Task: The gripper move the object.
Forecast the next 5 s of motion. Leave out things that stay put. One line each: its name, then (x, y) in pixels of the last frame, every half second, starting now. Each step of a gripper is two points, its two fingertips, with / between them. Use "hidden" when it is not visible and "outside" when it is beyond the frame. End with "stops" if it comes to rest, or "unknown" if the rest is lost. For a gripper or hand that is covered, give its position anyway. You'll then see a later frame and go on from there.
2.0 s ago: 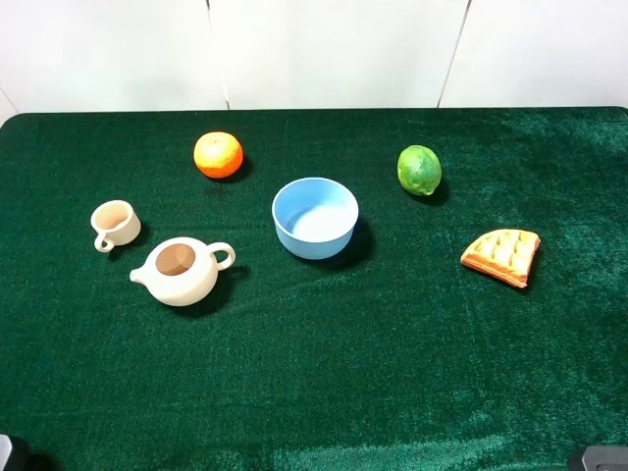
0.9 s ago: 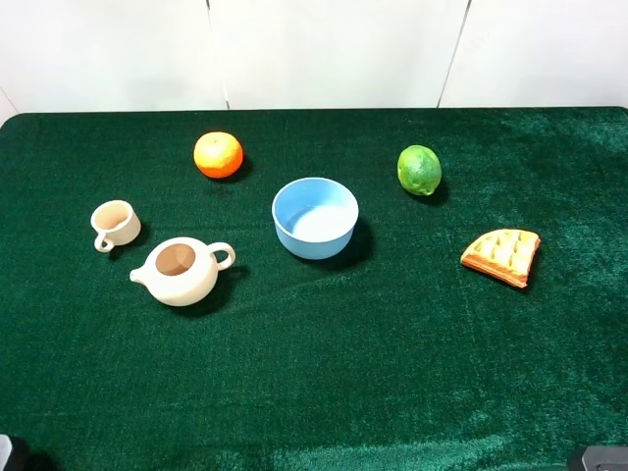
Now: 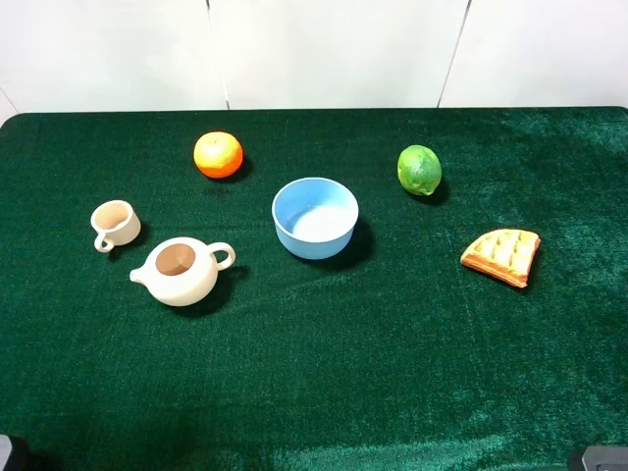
small cream cup: (116, 225) (116, 225) (116, 225) (116, 225) (116, 225) (116, 225) (116, 225) (115, 226) (115, 226) (111, 227) (103, 210)
black robot gripper: outside outside (0, 183)/(29, 184) (4, 198)/(84, 206) (38, 215)/(116, 223) (66, 227)/(136, 235) (85, 230)/(152, 236) (95, 227)/(141, 235) (97, 227)/(137, 235) (93, 228)/(134, 236) (85, 213)/(130, 222)

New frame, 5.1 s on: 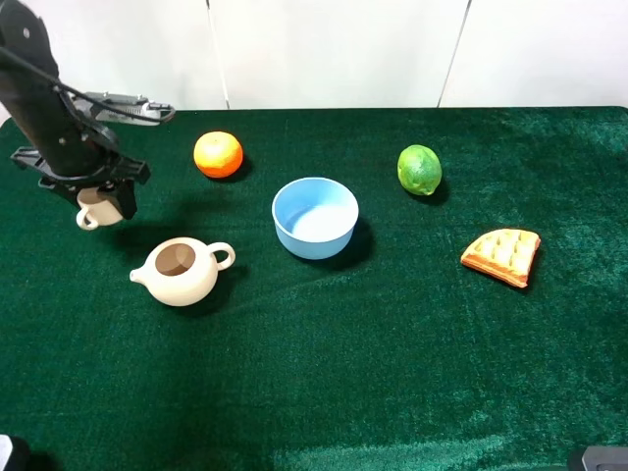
small cream cup: (101, 204) (113, 171) (153, 151) (217, 141) (279, 162) (356, 202) (381, 242) (385, 264) (381, 278) stops
black robot gripper: (83, 208)/(129, 218) (94, 175)/(142, 185) (133, 155)/(183, 168) (197, 143)/(246, 161) (260, 162)/(309, 183) (339, 200)/(383, 225) (366, 241)/(405, 264) (371, 260)/(407, 282) (366, 269)/(401, 293) (364, 267)/(405, 296) (355, 261)/(417, 303)

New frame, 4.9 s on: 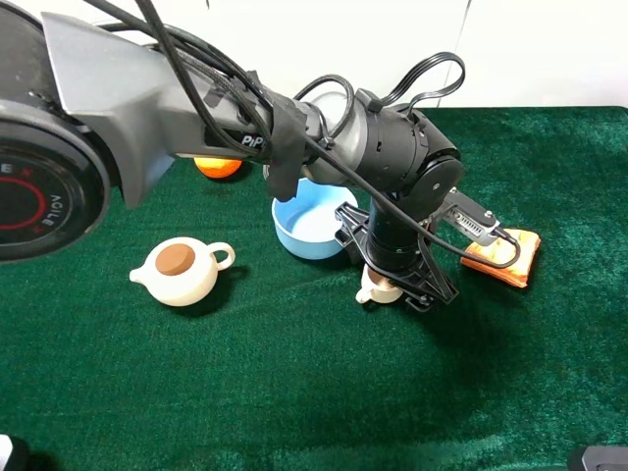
black robot gripper: (354, 262)/(415, 304) (358, 258)/(423, 300) (371, 233)/(444, 278) (385, 196)/(466, 248) (408, 148)/(501, 198) (376, 100)/(486, 155) (246, 59)/(359, 130) (58, 124)/(144, 159) outside outside outside

